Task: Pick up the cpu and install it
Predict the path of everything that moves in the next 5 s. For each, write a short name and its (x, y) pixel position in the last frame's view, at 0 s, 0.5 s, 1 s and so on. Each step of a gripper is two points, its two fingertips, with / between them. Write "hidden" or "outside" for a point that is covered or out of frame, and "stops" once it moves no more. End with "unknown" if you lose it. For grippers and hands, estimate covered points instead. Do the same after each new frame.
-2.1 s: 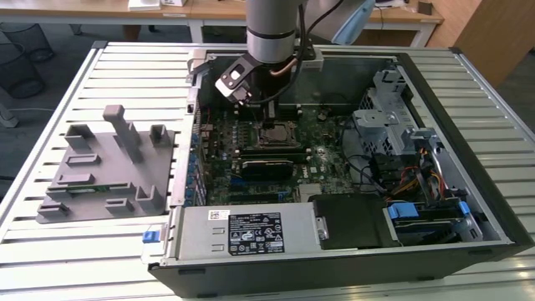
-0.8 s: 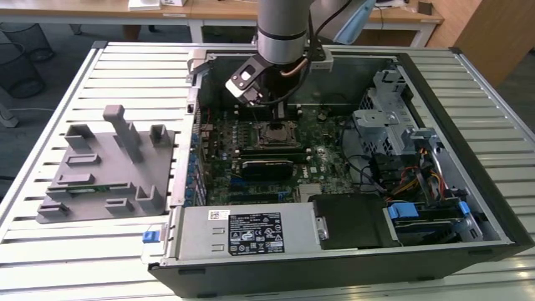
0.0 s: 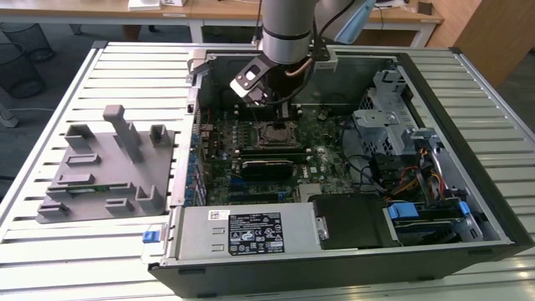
gripper: (278, 131)/(278, 131) (279, 128)/(279, 128) (279, 125)/(279, 125) (279, 122)/(279, 122) (280, 118)/(280, 118) stops

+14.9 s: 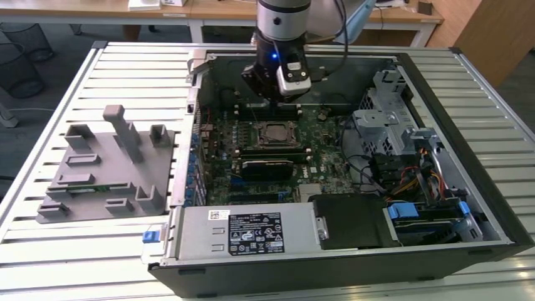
gripper: (273, 116)/(273, 116) (272, 116)/(271, 116) (270, 116)/(270, 116) (270, 117)/(270, 117) (268, 117)/(268, 117) (264, 117)/(264, 117) (260, 117)/(260, 117) (253, 117)/(253, 117) (250, 117)/(250, 117) (249, 117)/(249, 117) (246, 115)/(245, 115)

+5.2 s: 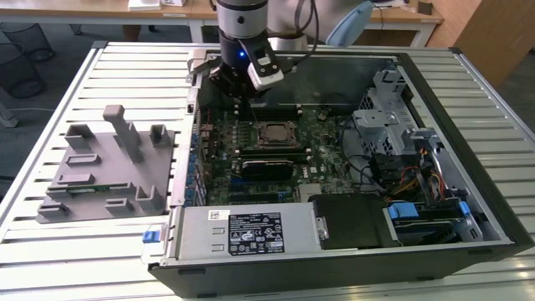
metal CPU socket lever: (254, 115) (254, 115) (254, 115) (255, 115) (257, 114) (259, 114) (261, 113) (266, 114) (271, 116) stops
gripper: (245, 114)/(245, 114) (244, 112)/(244, 112) (245, 110)/(244, 110) (248, 110)/(248, 110) (252, 110)/(252, 110) (252, 110)/(252, 110) (258, 110)/(257, 110) (264, 110)/(264, 110) stops

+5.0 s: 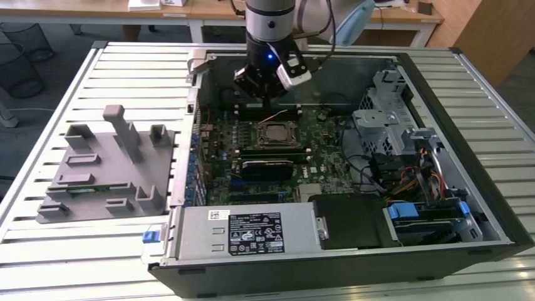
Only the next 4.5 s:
gripper: (266, 112)/(265, 112) (267, 115)/(267, 115) (271, 116)/(270, 116) (272, 116)/(272, 116) stops

